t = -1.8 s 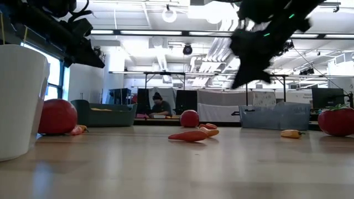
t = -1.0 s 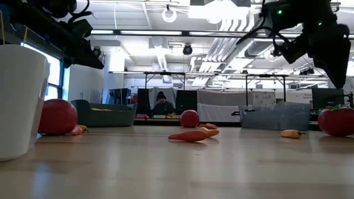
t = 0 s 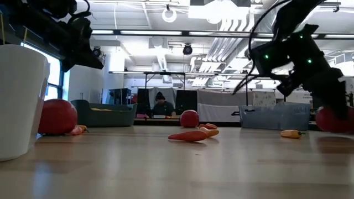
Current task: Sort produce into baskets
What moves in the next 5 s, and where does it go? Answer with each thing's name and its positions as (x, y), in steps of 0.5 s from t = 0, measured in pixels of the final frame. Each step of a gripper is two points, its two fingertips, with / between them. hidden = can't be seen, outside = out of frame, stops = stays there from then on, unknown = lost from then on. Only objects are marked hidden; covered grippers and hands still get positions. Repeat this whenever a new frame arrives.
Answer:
red tomato: (335, 119) (223, 46) hidden hidden hidden hidden hidden hidden hidden hidden hidden
robot's left gripper: (103, 67)/(103, 67) (114, 33)/(114, 33) outside outside outside outside outside outside outside outside outside
robot's right gripper: (346, 119)/(343, 116) (220, 54)/(226, 62) outside outside outside outside outside outside stops

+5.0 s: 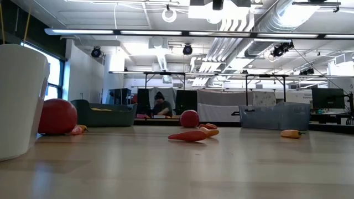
robot's right gripper: outside outside outside outside outside outside stops

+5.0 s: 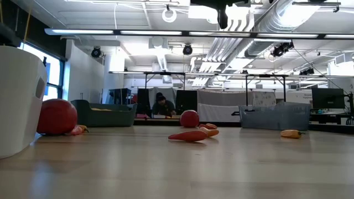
robot's left gripper: outside outside outside outside outside outside outside outside outside outside (38, 54)/(26, 13)

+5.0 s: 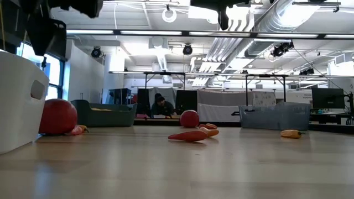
red tomato: (56, 117) (56, 117) (60, 117) (59, 117) (56, 117) (60, 87) (61, 24) (1, 14) hidden hidden hidden
robot's left gripper: (38, 54)/(26, 13) (42, 83)/(53, 77) (43, 109)/(56, 110) (43, 124)/(59, 125) (39, 127)/(50, 129) (50, 105)/(55, 102) (53, 35)/(56, 9) outside outside outside outside

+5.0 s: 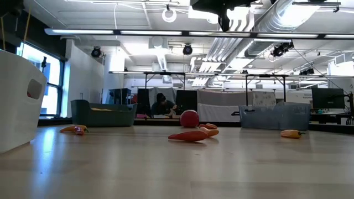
red tomato: (189, 119) (189, 119) (189, 119) (189, 119) (189, 119) (189, 119) (189, 119) (189, 119) (183, 119) (180, 118) (180, 118)
robot's left gripper: outside outside outside outside (72, 78)/(35, 54) (100, 104)/(87, 90) (95, 104)/(86, 90) (95, 103)/(89, 89) (92, 104)/(91, 86) (89, 105)/(96, 85) (89, 105)/(96, 85)
robot's right gripper: (193, 8)/(193, 8) (193, 8)/(193, 8) (193, 10)/(193, 10) (204, 41)/(204, 41) (204, 54)/(204, 54) (202, 60)/(202, 60) (194, 99)/(202, 101) (184, 105)/(194, 106) (187, 115)/(195, 115) (182, 102)/(189, 103) (180, 112)/(187, 113)

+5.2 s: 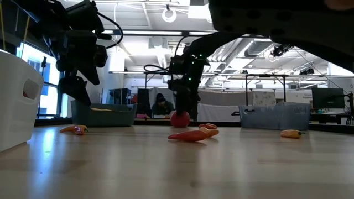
red tomato: (180, 118) (181, 119) (183, 114) (166, 81) (115, 33) (66, 9) (27, 7) (2, 21) (0, 39) (0, 64) (0, 71)
robot's left gripper: (89, 105)/(96, 85) (88, 105)/(97, 85) (89, 105)/(99, 85) (91, 104)/(99, 86) (100, 102)/(102, 88) (104, 99)/(103, 91) (108, 100)/(108, 93) stops
robot's right gripper: (178, 114)/(185, 115) (177, 114)/(182, 115) (182, 111)/(186, 112) (170, 74)/(177, 79) (118, 21)/(136, 38) outside/(91, 6) outside/(53, 7) outside/(20, 30) outside/(19, 54) outside/(34, 69) outside/(24, 60)

